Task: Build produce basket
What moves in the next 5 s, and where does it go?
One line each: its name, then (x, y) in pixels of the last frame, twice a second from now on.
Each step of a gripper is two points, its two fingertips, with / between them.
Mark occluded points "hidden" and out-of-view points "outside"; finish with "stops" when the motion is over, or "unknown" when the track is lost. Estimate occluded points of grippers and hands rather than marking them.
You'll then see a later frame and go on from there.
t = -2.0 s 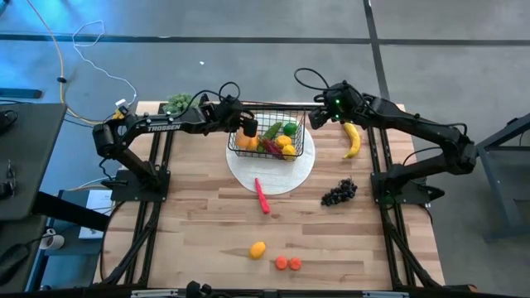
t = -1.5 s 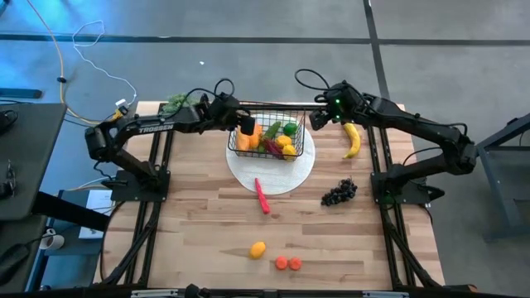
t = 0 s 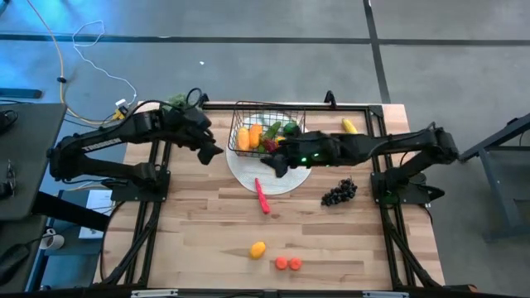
red chili pepper: (262, 196) (262, 196) (262, 196) (262, 196) (261, 197) (254, 192) (248, 182) hidden hidden (268, 122) (270, 124)
robot's left gripper: (215, 142)/(222, 151) (201, 140)/(210, 149) stops
robot's right gripper: (261, 158)/(269, 152) (258, 184)/(268, 178) (258, 200)/(269, 193) (259, 206)/(267, 201) (262, 209)/(268, 206) (262, 203)/(264, 202) (256, 180)/(258, 179) (264, 153)/(265, 151) (278, 131)/(278, 128) (282, 121)/(281, 117) (277, 120)/(275, 113)

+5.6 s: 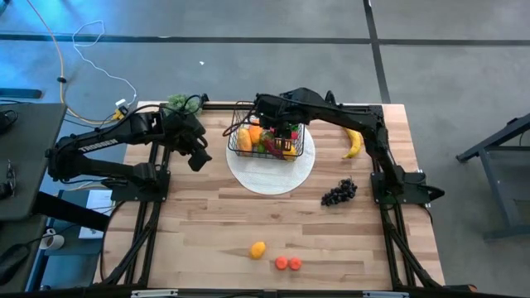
robot's left gripper: (204, 149)/(211, 159) (206, 164)/(211, 175) (204, 176)/(207, 190) (204, 180)/(206, 194) (203, 180)/(206, 194) (203, 180)/(206, 194) (204, 178)/(207, 192) (204, 175)/(208, 188) stops
robot's right gripper: (280, 131)/(281, 123) (281, 152)/(285, 144) (282, 192)/(286, 184) (288, 226)/(291, 215) (299, 257)/(299, 240) (300, 272)/(297, 256) (296, 274)/(293, 259) (294, 270)/(291, 256) (295, 269)/(293, 255) (297, 264)/(296, 256) (295, 255)/(294, 248)

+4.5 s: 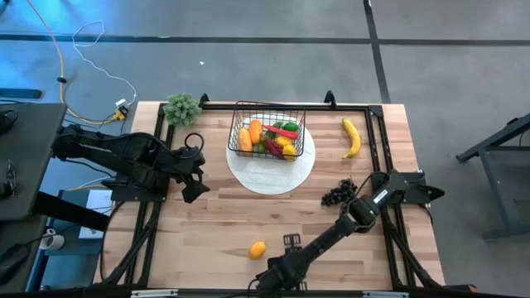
robot's left gripper: (203, 173)/(209, 190) (203, 173)/(209, 190) (203, 173)/(209, 189) (204, 170)/(211, 186) (216, 166)/(222, 183) (232, 176)/(237, 194) (237, 187)/(242, 205) (238, 190)/(243, 208) (235, 203)/(241, 220) (240, 215)/(246, 233) (247, 230)/(254, 247)
robot's right gripper: (297, 264)/(296, 256) (295, 255)/(294, 248) (281, 224)/(280, 217) (265, 172)/(267, 166) (259, 133)/(261, 128) (256, 135)/(258, 131) (254, 146)/(259, 137) (264, 145)/(271, 136) (271, 121)/(281, 113) (276, 114)/(287, 107) (275, 124)/(286, 115)

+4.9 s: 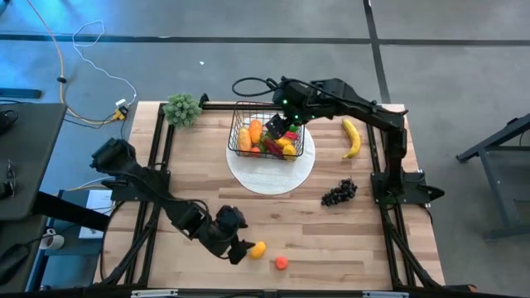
yellow lemon: (258, 249) (258, 249) (256, 246) (256, 243) (259, 226) (260, 186) (258, 151) (256, 140) stops
robot's left gripper: (247, 227)/(254, 245) (249, 236)/(256, 253) (253, 240)/(260, 257) (255, 238)/(259, 248) (258, 228)/(260, 236) (260, 186)/(263, 194) (256, 144)/(260, 151) (253, 135)/(258, 142) (251, 134)/(258, 143) (249, 126)/(256, 136) (240, 108)/(248, 118)
robot's right gripper: (275, 123)/(286, 115) (275, 124)/(286, 116) (275, 124)/(287, 115) (276, 125)/(287, 116) (283, 123)/(294, 113) (292, 130)/(302, 119) (293, 124)/(304, 113) (297, 114)/(307, 102) (302, 105)/(312, 93) (313, 91)/(323, 80) (339, 68)/(353, 60)

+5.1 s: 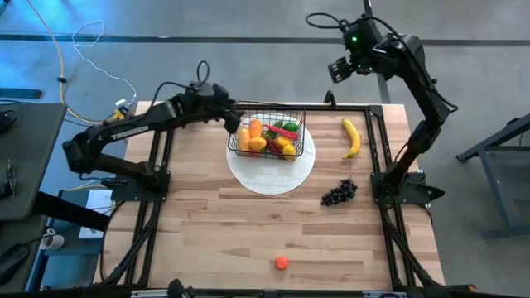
yellow banana: (353, 138) (353, 138) (353, 138) (353, 138) (353, 138) (353, 138) (353, 138) (344, 127) (330, 103) (317, 78) (301, 75)
robot's left gripper: (236, 103)/(245, 113) (227, 92)/(236, 102) (227, 92)/(237, 103) (227, 92)/(237, 103) (227, 92)/(237, 103) (227, 92)/(237, 103) (227, 92)/(237, 102) (227, 92)/(237, 102) (227, 92)/(237, 103) (227, 92)/(237, 103) (223, 100)/(233, 110)
robot's right gripper: (341, 66)/(355, 60) (352, 86)/(367, 83) (348, 108)/(362, 109) (347, 129)/(360, 131) (349, 143)/(362, 146) (348, 147)/(359, 152) (350, 150)/(359, 154) (351, 147)/(354, 149) (334, 120)/(338, 121) (328, 88)/(331, 88) (307, 89)/(310, 87)

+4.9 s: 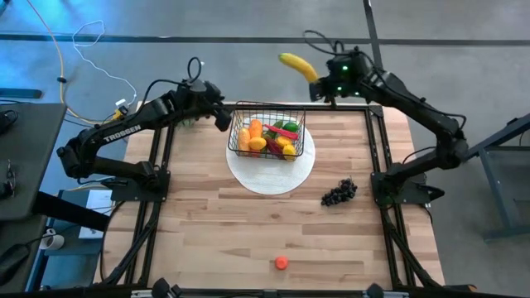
yellow banana: (304, 72) (290, 89) (276, 107) (271, 116) (274, 121) stops
robot's left gripper: (224, 98)/(234, 109) (219, 109)/(229, 118) (217, 109)/(228, 118) (218, 110)/(228, 119) (218, 110)/(228, 119) (220, 113)/(230, 122) (220, 128)/(229, 138) (216, 154)/(219, 167) (214, 166)/(215, 180) stops
robot's right gripper: (312, 85)/(315, 84) (289, 110)/(292, 108) (285, 115)/(287, 112) (289, 117)/(292, 114) (291, 118)/(296, 110) (293, 117)/(300, 109) (288, 139)/(295, 132) (283, 173)/(290, 165) (284, 210)/(292, 197) (278, 249)/(280, 231) (277, 271)/(276, 253)

